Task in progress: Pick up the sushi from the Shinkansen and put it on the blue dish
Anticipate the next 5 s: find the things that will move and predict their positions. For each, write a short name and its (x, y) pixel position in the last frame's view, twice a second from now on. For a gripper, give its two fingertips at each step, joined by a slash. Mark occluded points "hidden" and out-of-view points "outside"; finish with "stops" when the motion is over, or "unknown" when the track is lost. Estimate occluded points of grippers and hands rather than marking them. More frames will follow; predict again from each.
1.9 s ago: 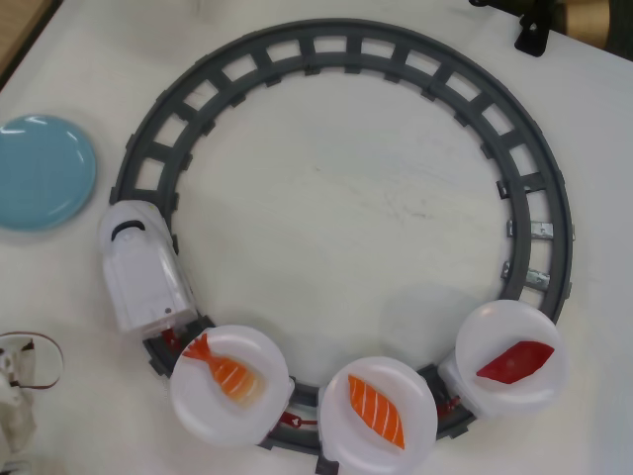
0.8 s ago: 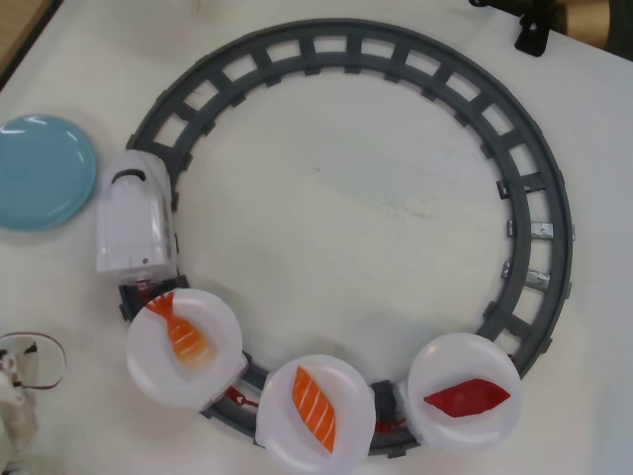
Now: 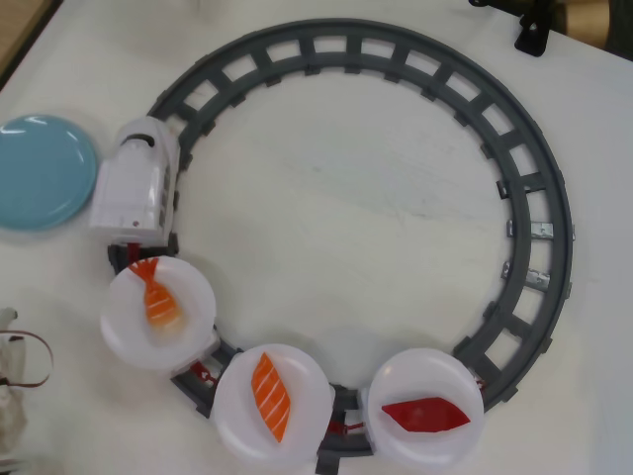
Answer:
red tuna sushi: (425, 415) (397, 422) (368, 425) (339, 423) (310, 420) (281, 412) (254, 402) (229, 389) (205, 375) (184, 362) (166, 326)
orange salmon sushi: (271, 397) (246, 386) (223, 371) (201, 355) (182, 337) (166, 316) (151, 293) (143, 269) (136, 245) (133, 221) (132, 196)
shrimp sushi: (158, 298) (147, 276) (139, 252) (135, 228) (132, 204) (134, 181) (137, 159) (146, 136) (156, 113) (167, 94) (180, 78)
white toy Shinkansen engine: (136, 182) (141, 161) (149, 143) (161, 126) (173, 109) (188, 93) (204, 79) (223, 67) (243, 55) (263, 45) (284, 38)
train car with white plate: (159, 315) (146, 292) (139, 270) (133, 246) (130, 222) (131, 200) (132, 178) (140, 156) (149, 134) (160, 113) (174, 94)
train car with white plate: (273, 404) (248, 393) (225, 379) (203, 363) (185, 345) (169, 325) (153, 303) (143, 280) (134, 256) (130, 233) (129, 209)
train car with white plate: (423, 408) (396, 415) (369, 417) (341, 417) (313, 414) (286, 408) (260, 399) (237, 387) (215, 373) (194, 356) (176, 337)
white robot gripper: (15, 313)/(20, 337) (5, 283)/(6, 309) (69, 237)/(51, 267) (126, 244)/(101, 292) (179, 272)/(144, 332) (199, 304)/(161, 363) (201, 329)/(161, 381) (198, 323)/(160, 380) (193, 311)/(159, 374) (185, 305)/(155, 366) (172, 286)/(145, 336)

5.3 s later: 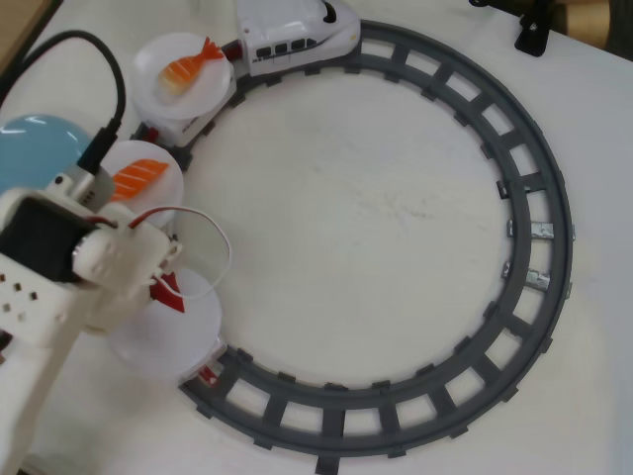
red tuna sushi: (156, 283) (69, 210) (23, 183) (14, 174) (25, 171) (24, 165) (18, 165) (19, 182) (13, 200) stops
orange salmon sushi: (133, 181) (136, 158) (142, 135) (151, 114) (164, 95) (177, 78) (192, 61) (210, 47) (229, 35) (249, 25) (270, 16)
shrimp sushi: (189, 68) (205, 54) (223, 41) (241, 31) (262, 22) (282, 14) (304, 8) (326, 7) (350, 6) (374, 8) (396, 12)
white toy Shinkansen engine: (297, 35) (318, 30) (341, 28) (363, 30) (383, 34) (403, 39) (422, 45) (442, 53) (461, 63) (478, 76) (494, 91)
train car with white plate: (183, 84) (199, 69) (217, 55) (235, 45) (256, 35) (276, 27) (297, 21) (320, 16) (342, 15) (364, 17) (386, 23)
train car with white plate: (130, 194) (133, 173) (139, 151) (149, 132) (162, 113) (176, 95) (190, 79) (208, 64) (227, 50) (247, 40) (268, 30)
train car with white plate: (165, 325) (152, 302) (140, 278) (133, 254) (130, 230) (129, 207) (131, 184) (136, 162) (144, 141) (156, 120) (169, 102)
white robot gripper: (161, 259)/(136, 300) (71, 185)/(57, 230) (24, 158)/(22, 204) (15, 150)/(16, 196) (24, 148)/(28, 201) (24, 142)/(30, 206) (21, 142)/(28, 212) (33, 160)/(36, 213) (37, 174)/(36, 210) (9, 164)/(21, 196) outside

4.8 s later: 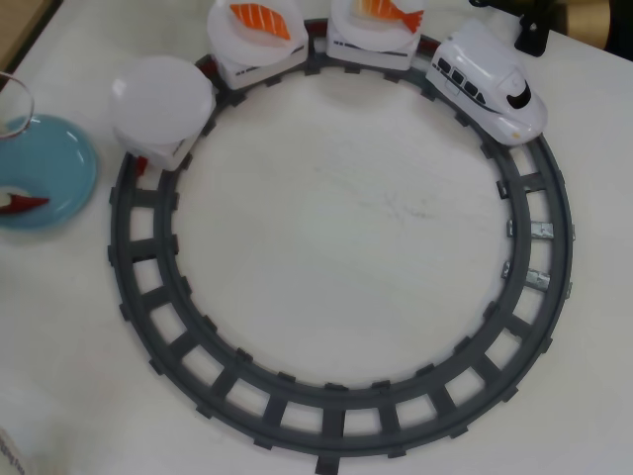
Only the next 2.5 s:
orange salmon sushi: (260, 20) (281, 13) (303, 8) (326, 7) (349, 8) (370, 11)
shrimp sushi: (387, 10) (408, 15) (429, 23) (450, 33) (470, 45) (487, 58)
white toy Shinkansen engine: (487, 84) (501, 100) (513, 117) (525, 135) (536, 156) (544, 177)
train car with white plate: (376, 20) (397, 26) (418, 32) (439, 42) (460, 53) (478, 64)
train car with white plate: (258, 35) (279, 27) (299, 20) (321, 17) (344, 16) (365, 18)
train car with white plate: (163, 110) (176, 94) (192, 77) (209, 63) (228, 50) (246, 39)
white robot gripper: (0, 169)/(9, 200) outside outside (18, 265)/(27, 330) (30, 323)/(22, 340) (30, 326)/(24, 343)

